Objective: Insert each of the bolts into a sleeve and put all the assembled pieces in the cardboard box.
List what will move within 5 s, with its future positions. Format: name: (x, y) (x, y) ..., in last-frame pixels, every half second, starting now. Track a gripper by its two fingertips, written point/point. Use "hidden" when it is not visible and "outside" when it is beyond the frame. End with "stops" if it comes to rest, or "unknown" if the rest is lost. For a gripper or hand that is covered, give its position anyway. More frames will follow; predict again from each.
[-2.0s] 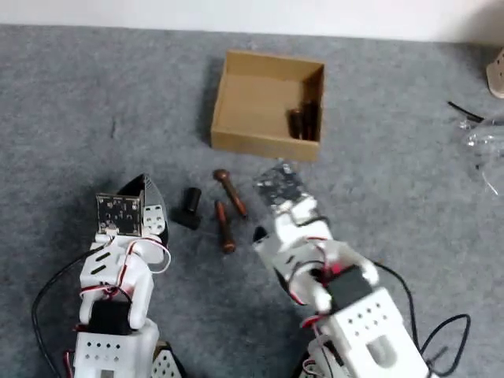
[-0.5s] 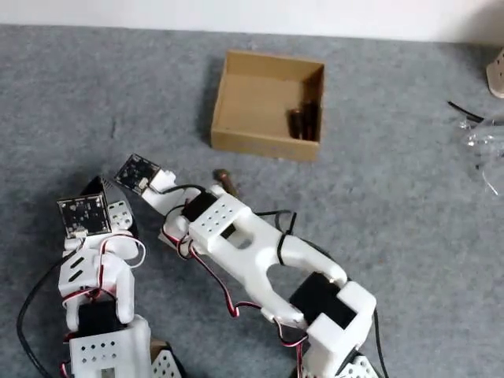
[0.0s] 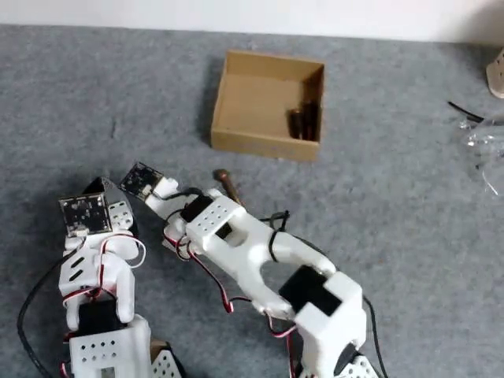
black sleeve: hidden hidden hidden hidden hidden (280, 216) (298, 223) (315, 214) stops
left gripper: (98, 177)/(103, 177) (96, 176)/(101, 176) (97, 176)/(102, 176) (105, 175)/(110, 175) (114, 174)/(118, 174) (122, 172)/(127, 172) (124, 172)/(128, 172) (124, 172)/(128, 172) (132, 222)/(138, 222) (134, 234)/(140, 234) (143, 212)/(152, 211)
right gripper: (187, 234)/(202, 212) (181, 229)/(195, 210) (182, 226)/(190, 212) (212, 224)/(222, 212) (243, 221)/(255, 212) (273, 219)/(287, 213) (293, 225)/(307, 219) (307, 217)/(323, 213) stops

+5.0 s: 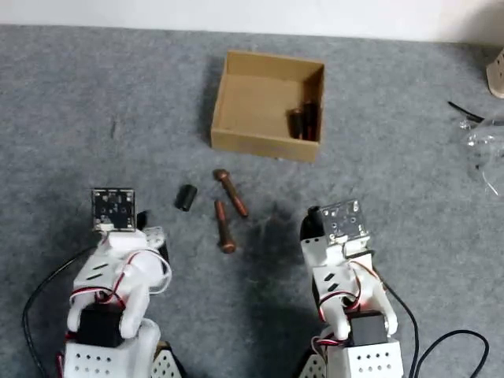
copper-coloured bolt: (230, 192) (230, 192) (230, 192) (230, 192) (230, 192) (230, 192) (228, 193) (221, 195) (216, 178) (194, 157) (180, 161)
left gripper: (143, 212)/(152, 211) (178, 210)/(190, 206) (196, 198)/(213, 195) (213, 187)/(234, 184) (219, 180)/(242, 176) (212, 187)/(237, 182) (211, 186)/(232, 181) (213, 184)/(224, 182) (208, 166)/(219, 164) (186, 143)/(198, 141) (172, 147)/(184, 146)

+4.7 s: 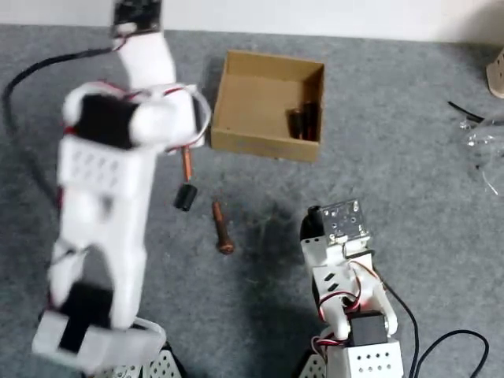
black sleeve: (315, 214) (315, 214) (315, 214) (315, 214) (316, 212) (287, 206) (248, 212) (240, 215) (242, 214) (248, 211) (249, 212)
copper-coloured bolt: (185, 149) (176, 169) (168, 190) (164, 200) (180, 171) (184, 168) (184, 162) (206, 172) (222, 178) (225, 180) (237, 191)
left gripper: (177, 133)/(189, 132) (168, 156)/(181, 155) (159, 179)/(173, 179) (154, 191)/(169, 192) (165, 159)/(182, 157) (169, 156)/(186, 154) (167, 152)/(183, 148) (189, 159)/(206, 156) (203, 164)/(221, 161) (205, 166)/(224, 163) (218, 177)/(237, 175)
right gripper: (307, 217)/(323, 213) (307, 217)/(323, 213) (307, 217)/(323, 213) (307, 216)/(323, 212) (307, 214)/(324, 210) (276, 206)/(294, 199) (237, 214)/(254, 203) (229, 217)/(246, 205) (230, 216)/(247, 205) (237, 212)/(253, 201) (238, 212)/(255, 200)

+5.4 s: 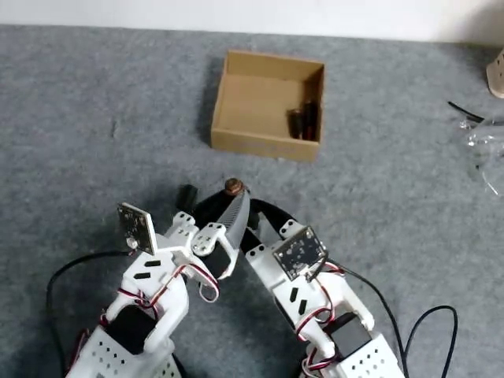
black sleeve: (250, 214) (251, 212) (253, 211) (266, 203) (282, 193) (298, 183) (302, 182) hidden hidden hidden hidden
copper-coloured bolt: (245, 204) (248, 207) (252, 210) (266, 203) (282, 193) (298, 183) (301, 182) hidden hidden hidden hidden
left gripper: (228, 191)/(247, 190) (193, 177)/(219, 172) (157, 163)/(191, 155) (153, 163)/(180, 157) (155, 166)/(172, 164) (158, 170)/(165, 171) stops
right gripper: (238, 213)/(255, 202) (239, 211)/(257, 200) (241, 210)/(259, 199) (254, 201)/(272, 191) (270, 191)/(289, 181) (286, 180)/(305, 172) (288, 179)/(308, 171) (277, 129)/(294, 122) (275, 109)/(290, 103) (277, 116)/(292, 110) (273, 121)/(294, 113)

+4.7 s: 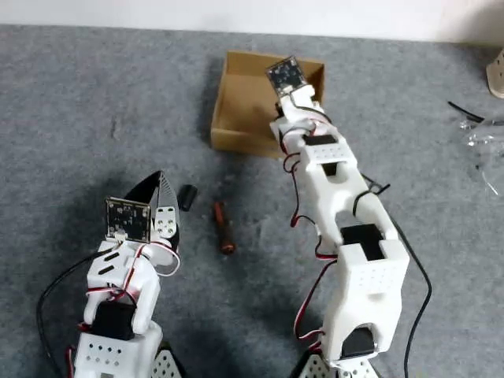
left gripper: (158, 171)/(163, 172) (158, 171)/(163, 172) (158, 171)/(163, 172) (149, 170)/(154, 171) (129, 167)/(133, 168) (105, 164)/(110, 165) (87, 165)/(92, 166) stops
right gripper: (276, 118)/(291, 113) (270, 124)/(295, 114) (261, 123)/(293, 112) (246, 170)/(278, 157) (217, 216)/(246, 203) (181, 206)/(211, 200) (176, 207)/(205, 204) (174, 203)/(202, 202) (170, 197)/(198, 198) (177, 195)/(194, 198) (178, 195)/(194, 198)

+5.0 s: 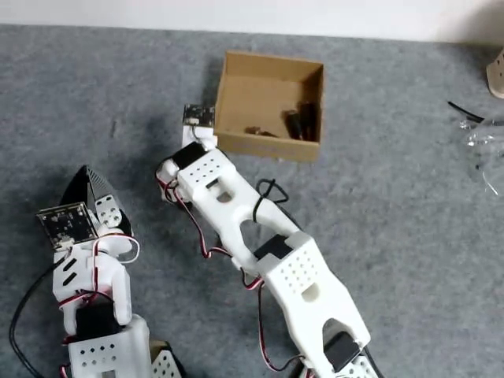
black sleeve: hidden hidden hidden hidden hidden (329, 210) (325, 223) (325, 219) stops
left gripper: (84, 165)/(89, 166) (86, 165)/(91, 166) (88, 164)/(93, 165) (91, 164)/(95, 165) (94, 163)/(98, 164) (115, 162)/(124, 163) (146, 172)/(162, 172) (170, 197)/(189, 196) (194, 222)/(216, 219) (207, 235)/(231, 231) (209, 239)/(234, 234)
right gripper: (178, 195)/(194, 198) (227, 171)/(243, 174) (276, 147)/(292, 150) (324, 124)/(342, 126) (343, 173)/(361, 176) (321, 210)/(338, 211) (316, 223)/(335, 224) (316, 218)/(335, 219) (316, 214)/(335, 215) stops

